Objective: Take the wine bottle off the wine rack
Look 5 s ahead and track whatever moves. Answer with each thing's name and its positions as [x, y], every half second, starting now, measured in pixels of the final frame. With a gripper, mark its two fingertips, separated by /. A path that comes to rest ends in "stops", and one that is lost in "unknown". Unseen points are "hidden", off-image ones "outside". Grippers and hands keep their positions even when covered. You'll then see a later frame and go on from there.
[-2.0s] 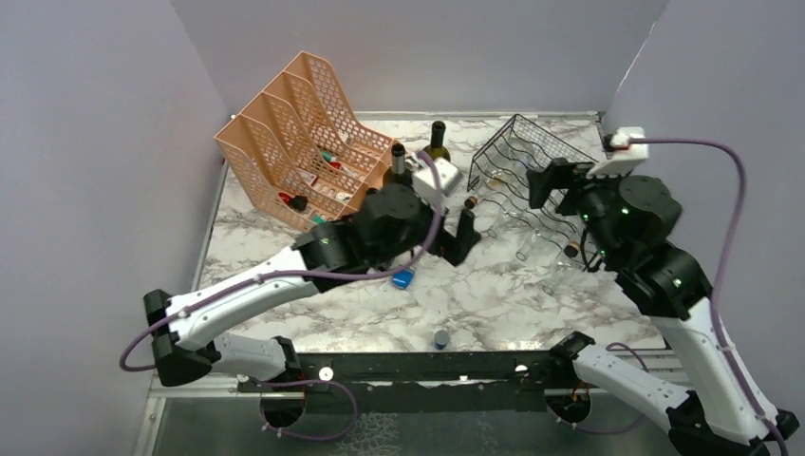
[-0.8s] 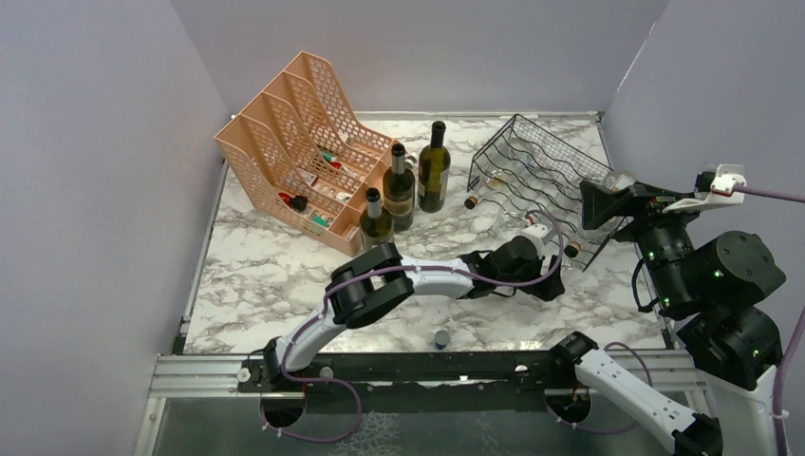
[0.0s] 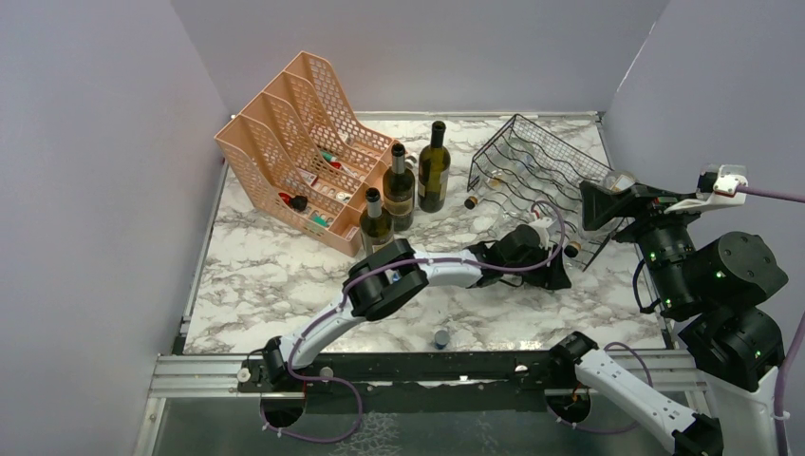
clear empty glass bottle: [575, 251] [567, 253] [551, 259] [527, 269] [487, 274] [462, 277] [455, 278] [453, 278] [450, 267] [442, 237] [434, 213]
robot's left gripper: [554, 279]/[568, 284] [548, 282]/[557, 284] [529, 286]/[538, 289] [499, 289]/[508, 293] [454, 280]/[464, 284] [435, 288]/[445, 293] [431, 288]/[441, 294] [429, 288]/[439, 293] [414, 227]/[446, 251] [386, 218]/[421, 239] [372, 217]/[409, 236]
robot's right gripper: [585, 178]/[632, 180] [585, 178]/[631, 181] [583, 178]/[628, 180] [551, 186]/[598, 180] [493, 229]/[526, 197] [471, 291]/[478, 249] [455, 302]/[451, 266] [446, 294]/[442, 271] [441, 276]/[444, 253] [430, 216]/[444, 201] [420, 207]/[434, 194]

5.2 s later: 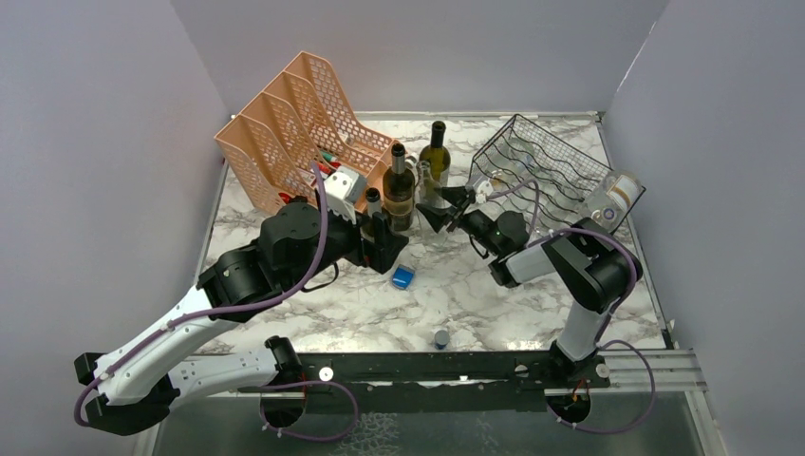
clear empty glass bottle: [430, 203] [430, 204] [439, 215] [445, 225] [447, 229] [448, 225] [445, 213] [439, 207] [434, 202] stops
robot's left gripper: [371, 218]/[408, 237] [370, 220]/[407, 239] [371, 221]/[407, 239] [416, 213]/[452, 232] [437, 190]/[467, 205] [455, 195]/[466, 201] [447, 183]/[458, 190] [433, 166]/[444, 172] [434, 166]/[453, 175] [429, 156]/[463, 173] [432, 129]/[470, 150]
robot's right gripper: [418, 202]/[431, 188] [419, 204]/[432, 190] [428, 214]/[442, 199] [435, 223]/[449, 209] [440, 228]/[454, 213] [442, 230]/[456, 216] [452, 234]/[478, 209] [474, 227]/[507, 212] [476, 223]/[510, 214] [482, 223]/[516, 215] [483, 223]/[518, 217]

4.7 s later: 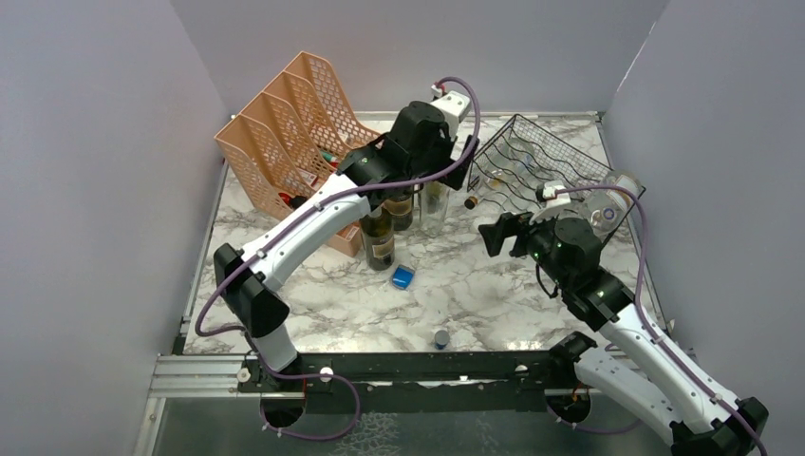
clear empty glass bottle: [547, 219] [547, 219] [547, 219] [547, 219] [547, 219] [547, 219] [547, 219] [547, 219] [547, 219] [532, 227] [505, 241]
robot's left gripper: [430, 149]/[466, 167] [434, 128]/[472, 150] [470, 187]/[502, 215] [492, 245]/[521, 274] [519, 248]/[548, 273] [526, 242]/[550, 258] [518, 234]/[545, 249] [517, 237]/[537, 247] [522, 242]/[534, 248] [506, 239]/[517, 245] [468, 263]/[478, 270]
robot's right gripper: [482, 224]/[516, 216] [487, 216]/[521, 210] [525, 186]/[566, 192] [550, 173]/[595, 181] [585, 173]/[632, 179] [598, 181]/[646, 186] [599, 184]/[648, 188] [598, 187]/[647, 191] [601, 189]/[650, 193] [597, 190]/[645, 193] [544, 205]/[589, 198]

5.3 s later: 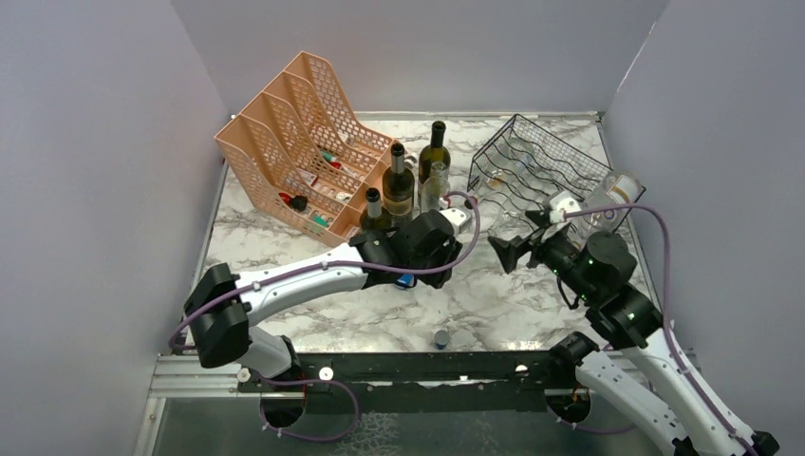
clear empty glass bottle: [477, 253] [450, 263] [442, 266] [438, 264] [429, 251] [417, 234] [408, 224] [415, 229] stops
robot's left gripper: [439, 269]/[449, 276] [415, 270]/[424, 277] [409, 273]/[417, 281] [402, 263]/[425, 283] [373, 220]/[409, 243] [352, 218]/[392, 237] [348, 221]/[387, 239] [350, 222]/[390, 240] [356, 222]/[396, 240] [391, 226]/[428, 245] [437, 252]/[471, 277]
robot's right gripper: [489, 235]/[522, 212] [447, 284]/[454, 244] [424, 292]/[425, 255] [418, 278]/[421, 253] [419, 257]/[429, 238] [404, 225]/[416, 210] [400, 222]/[413, 207] [403, 237]/[425, 213] [426, 237]/[450, 209] [482, 182]/[523, 175] [526, 161]/[567, 169]

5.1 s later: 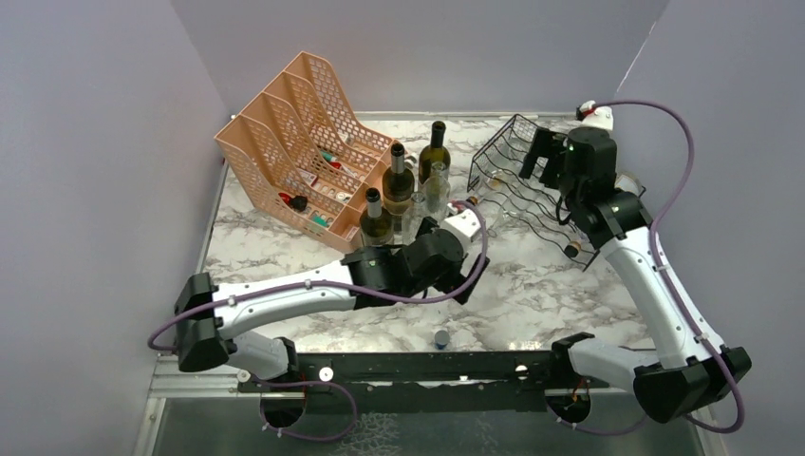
clear empty glass bottle: [519, 198] [519, 198] [519, 198] [519, 198] [519, 198] [516, 202] [502, 218] [476, 239] [447, 261] [431, 275] [426, 281]
robot's left gripper: [441, 253]/[475, 278] [479, 239]/[508, 267] [487, 214]/[513, 239] [484, 212]/[507, 232] [491, 220]/[501, 228] [483, 223]/[492, 231] [470, 235]/[479, 243] [446, 261]/[455, 269] [413, 270]/[421, 277] [400, 285]/[407, 294] [400, 292]/[406, 301]
robot's right gripper: [527, 156]/[568, 165] [591, 142]/[631, 156] [611, 148]/[649, 163] [611, 153]/[651, 166] [611, 153]/[652, 166] [603, 154]/[645, 166] [585, 161]/[630, 168] [545, 177]/[587, 183] [487, 213]/[516, 204] [443, 288]/[452, 260] [424, 306]/[419, 271]

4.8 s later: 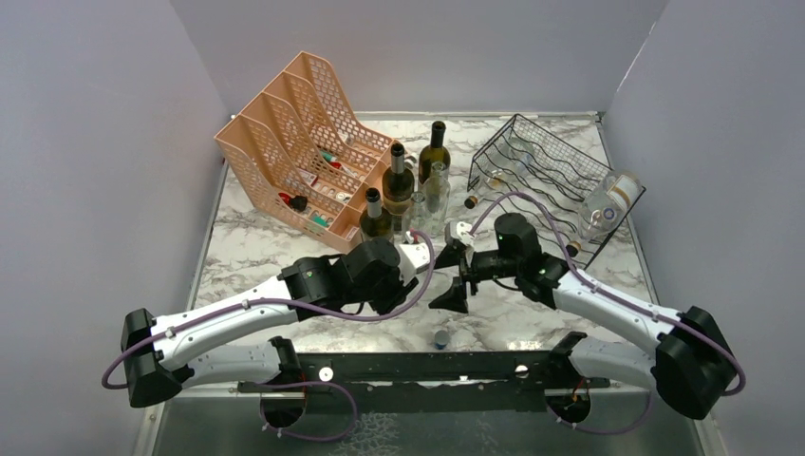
clear empty glass bottle: [426, 281] [425, 283] [424, 285] [405, 287] [354, 275] [335, 264] [345, 272] stops
robot's left gripper: [399, 290]/[405, 299] [400, 293]/[406, 303] [399, 265]/[421, 301] [379, 223]/[415, 249] [344, 204]/[384, 224] [331, 208]/[372, 227] [336, 208]/[377, 228] [340, 208]/[382, 228] [349, 189]/[394, 207] [282, 94]/[332, 94] [201, 84]/[261, 79]
robot's right gripper: [429, 303]/[429, 268] [412, 307]/[406, 283] [412, 307]/[406, 283] [393, 304]/[392, 279] [329, 289]/[335, 264] [321, 265]/[333, 245] [329, 269]/[343, 248] [350, 281]/[368, 248] [432, 249]/[466, 230] [517, 126]/[564, 127] [621, 106]/[675, 107]

